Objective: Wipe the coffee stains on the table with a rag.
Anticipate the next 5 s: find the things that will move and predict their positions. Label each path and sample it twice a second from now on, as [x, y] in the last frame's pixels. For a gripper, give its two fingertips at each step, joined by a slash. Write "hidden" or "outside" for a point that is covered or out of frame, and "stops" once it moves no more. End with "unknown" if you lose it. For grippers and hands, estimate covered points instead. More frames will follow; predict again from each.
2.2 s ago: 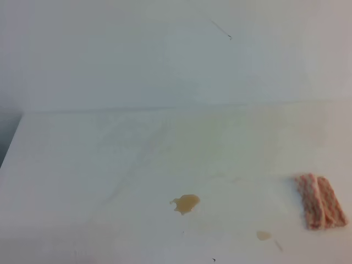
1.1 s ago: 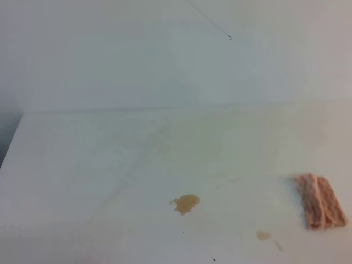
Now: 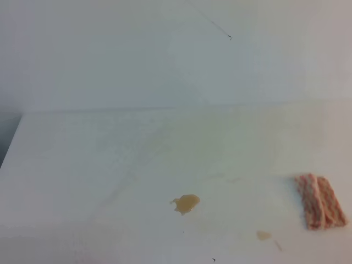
pink patterned rag: [321, 202] [321, 202] [321, 202] [321, 202] [321, 202] [321, 202] [321, 202] [321, 202] [321, 202] [320, 203] [312, 191]
robot's right gripper: outside outside outside outside outside outside outside [320, 183]/outside [305, 183]/outside [309, 209]/[342, 209] [317, 201]/[320, 201]

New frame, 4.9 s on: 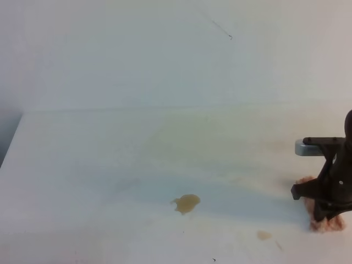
pink patterned rag: [320, 205] [258, 168] [173, 180] [178, 204] [213, 185] [252, 178] [267, 182] [264, 201] stops
robot's right gripper: [321, 211]/[328, 211] [262, 163]/[264, 162] [174, 189]/[176, 187] [179, 212]/[181, 211] [221, 194]/[223, 193] [255, 181]/[258, 180] [271, 185]/[276, 184] [264, 182]/[291, 180] [301, 135]/[308, 133] [347, 106]/[347, 106] outside

